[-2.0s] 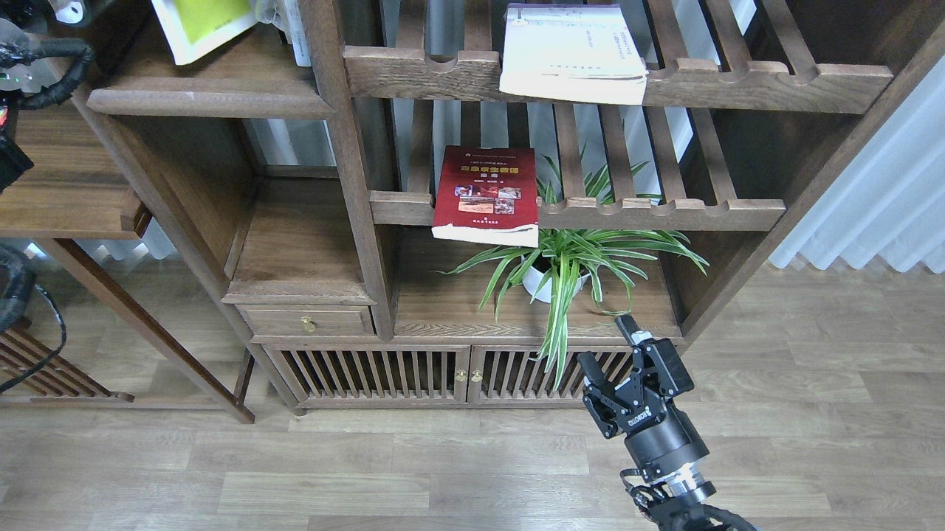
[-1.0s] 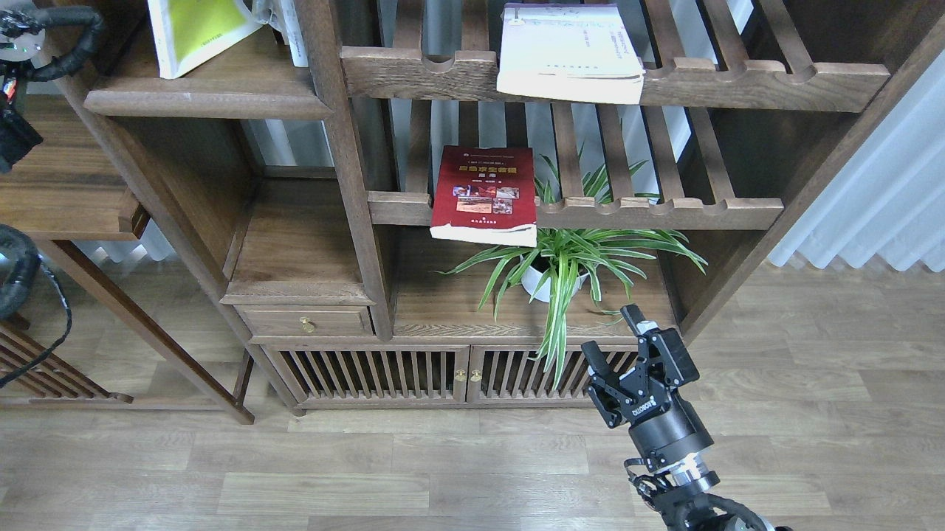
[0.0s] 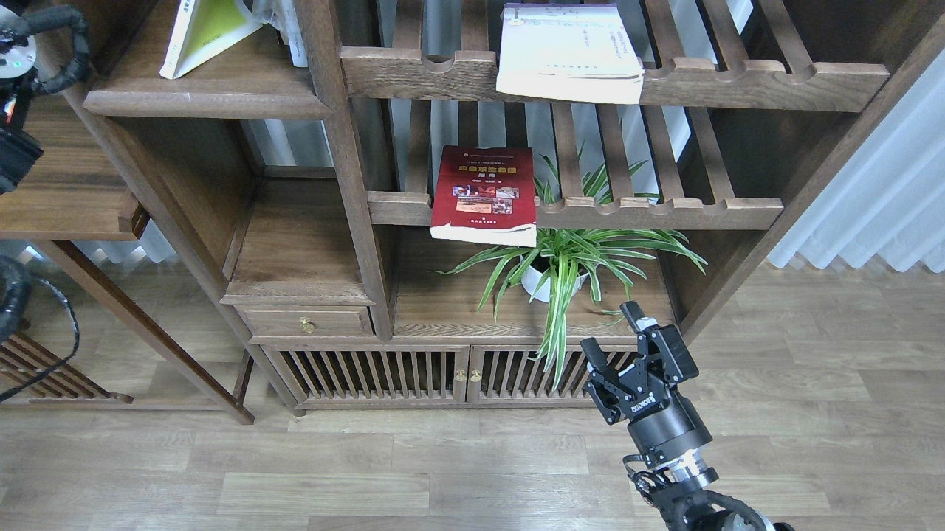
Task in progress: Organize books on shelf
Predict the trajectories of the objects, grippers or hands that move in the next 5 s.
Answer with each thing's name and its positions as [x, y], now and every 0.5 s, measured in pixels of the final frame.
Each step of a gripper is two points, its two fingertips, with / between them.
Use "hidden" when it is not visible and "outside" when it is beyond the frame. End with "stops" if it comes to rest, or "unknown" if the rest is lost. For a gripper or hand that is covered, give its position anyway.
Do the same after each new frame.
robot's left gripper: outside outside outside outside/[244, 19] [227, 117]/[284, 179] [241, 146]/[301, 199] [92, 134]/[171, 177] [31, 167]/[115, 205] [31, 166]/[116, 204] [26, 163]/[112, 202] [15, 161]/[103, 200]
robot's right gripper: [623, 316]/[572, 328] [622, 311]/[571, 322] [625, 311]/[574, 324] [678, 271]/[622, 289] [737, 207]/[671, 233] [707, 215]/[642, 236] [670, 209]/[605, 225] [587, 156]/[518, 186] [588, 78]/[513, 101] [595, 80]/[522, 99] [583, 49]/[538, 59]

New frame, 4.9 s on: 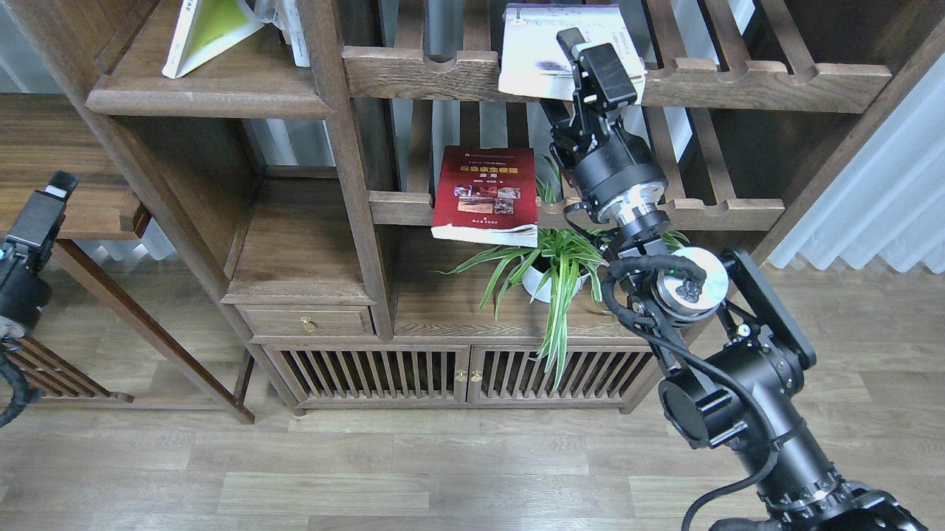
pale lavender-white book: [571, 53] [579, 32] [624, 40] [766, 147] [837, 254] [664, 355] [500, 387] [464, 398] [443, 430] [444, 434] [352, 385]
robot's left gripper: [18, 162]/[105, 200] outside/[90, 197] outside/[75, 214] outside/[76, 224] [66, 215]/[141, 251] [214, 321]/[259, 364] [334, 357]/[374, 399] [379, 374]/[417, 421] [433, 416]/[434, 417] [436, 408]/[436, 409] [327, 338]/[328, 338]
robot's right gripper: [580, 55]/[526, 69] [576, 46]/[572, 46] [651, 3]/[646, 3] [781, 144]/[776, 143] [839, 286]/[834, 284] [673, 391]/[670, 391] [520, 410]/[517, 412] [476, 431]/[473, 433] [451, 463]/[448, 466] [479, 450]/[429, 495] [534, 419]/[487, 460]

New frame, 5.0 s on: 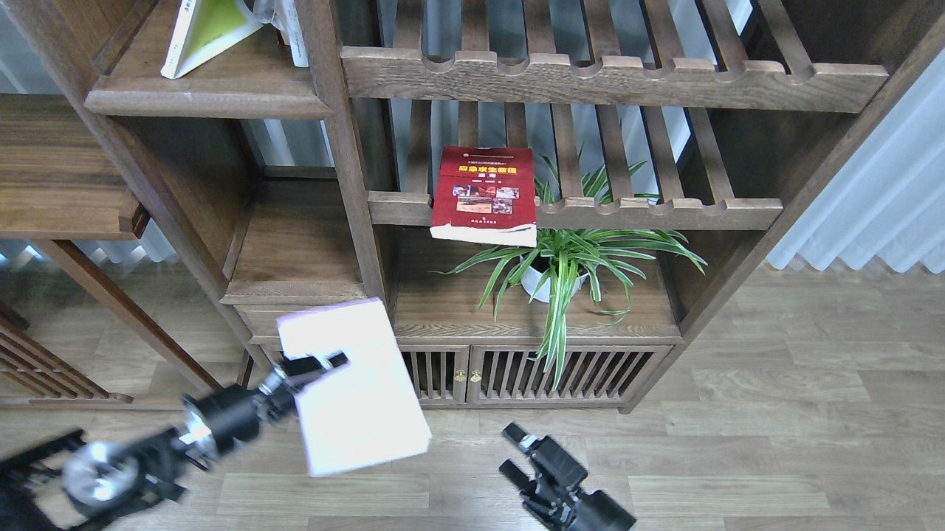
pale lavender-white book: [353, 386] [94, 140] hidden hidden hidden hidden hidden hidden hidden hidden [183, 7]
robot's left gripper: [328, 338]/[328, 339] [54, 75]/[56, 76] outside outside outside outside outside outside outside outside outside
robot's right gripper: [534, 419]/[487, 460] [541, 404]/[494, 443] [547, 403]/[499, 441] [542, 401]/[494, 439] [545, 397]/[496, 435] [546, 391]/[496, 427] [548, 384]/[497, 420] [545, 380]/[494, 416] [546, 388]/[494, 423] [550, 394]/[498, 428] [556, 394]/[505, 427]

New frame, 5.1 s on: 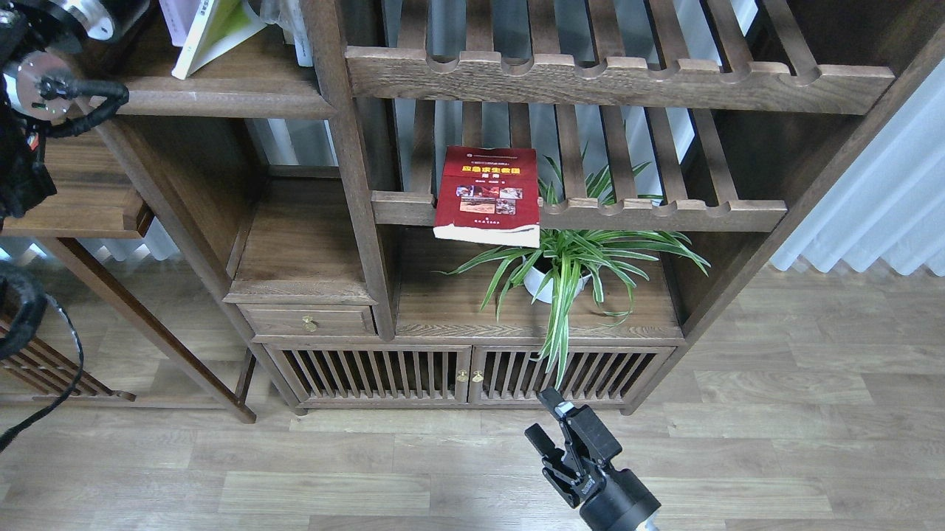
green and white book: [219, 27] [240, 29] [257, 32] stops
pale lavender-white book: [183, 7] [206, 18] [221, 19] [220, 27] stops
robot's left gripper: outside outside outside outside outside outside outside outside [118, 83]/[194, 134] [107, 247]/[166, 288] [44, 283]/[110, 319]
robot's right gripper: [557, 394]/[505, 427] [562, 396]/[510, 428] [562, 398]/[510, 430] [563, 398]/[510, 430] [569, 399]/[516, 431] [569, 401]/[516, 432] [567, 395]/[514, 426] [566, 394]/[513, 426] [586, 334]/[530, 365] [507, 283]/[451, 322] [498, 271]/[448, 309]

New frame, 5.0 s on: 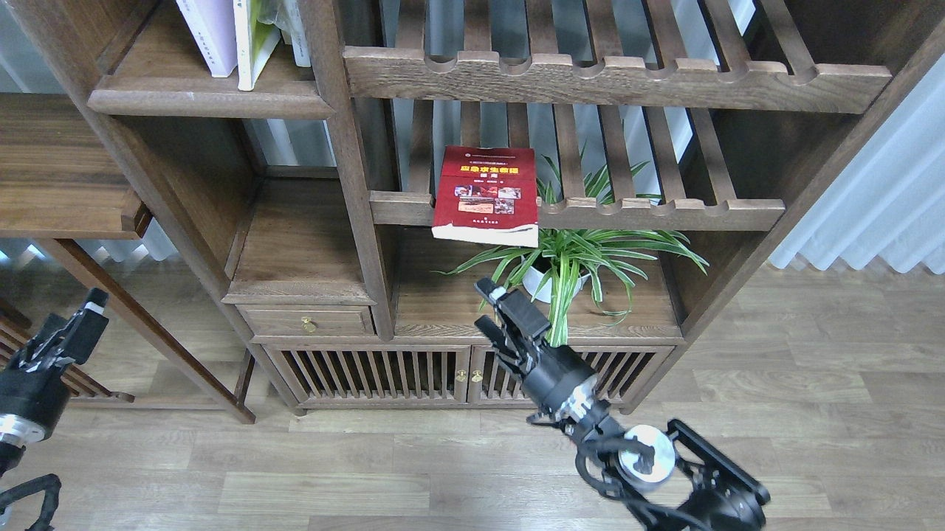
red book: [486, 195] [486, 195] [486, 195] [486, 195] [486, 195] [485, 195] [471, 206] [446, 226] [452, 301] [481, 391] [428, 420]
robot's left gripper: [44, 282]/[110, 319] [49, 280]/[114, 315] [50, 269]/[116, 304] [40, 261]/[108, 296] [36, 251]/[105, 286] [7, 242]/[82, 276] outside/[61, 276] outside/[74, 292] [105, 291]/[162, 328] [212, 329]/[256, 370] [294, 355]/[334, 396]
robot's right gripper: [498, 271]/[448, 309] [513, 232]/[464, 263] [501, 226]/[452, 257] [504, 216]/[460, 243] [499, 213]/[467, 231] [488, 221]/[476, 228] [479, 217]/[476, 218] [431, 284]/[428, 286] [472, 318]/[470, 320] [497, 409]/[495, 412] [446, 452]/[445, 455]

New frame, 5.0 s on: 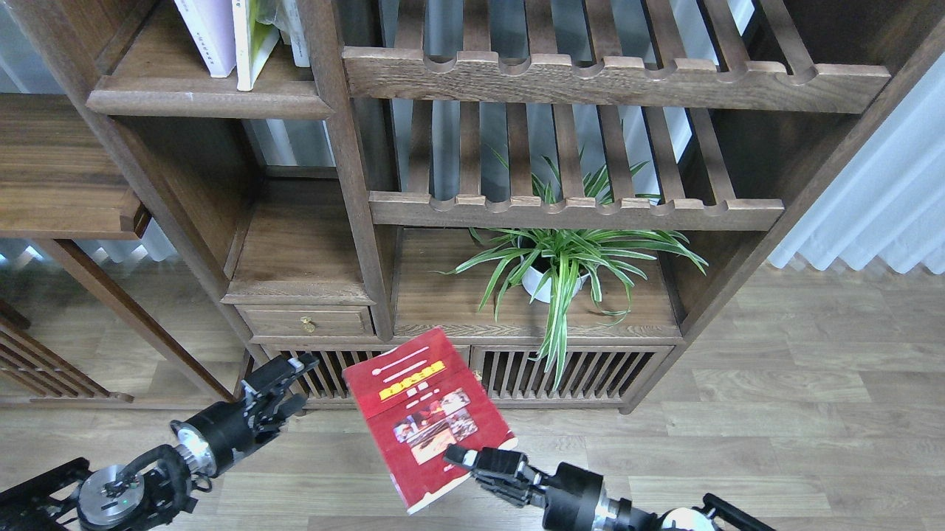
pale lavender-white book: [214, 27] [214, 27] [214, 27] [214, 27] [214, 27] [214, 27] [214, 27] [214, 27] [220, 27] [241, 27] [245, 27]
red book: [428, 420] [397, 431] [379, 442] [385, 455] [348, 439] [187, 342] [71, 105] [65, 12] [98, 3] [177, 3] hidden
robot's left gripper: [294, 355]/[333, 396] [325, 363]/[360, 413] [351, 397]/[371, 429] [378, 410]/[380, 413] [333, 395]/[335, 398] [158, 298]/[160, 301] outside outside outside outside outside
robot's right gripper: [447, 451]/[445, 454] [409, 464]/[407, 467] [391, 483]/[390, 486] [392, 486]/[387, 499] [478, 407]/[446, 464] [494, 385]/[458, 438] [485, 387]/[449, 441] [484, 385]/[448, 439] [487, 382]/[450, 434] [484, 382]/[447, 434] [479, 380]/[440, 432]

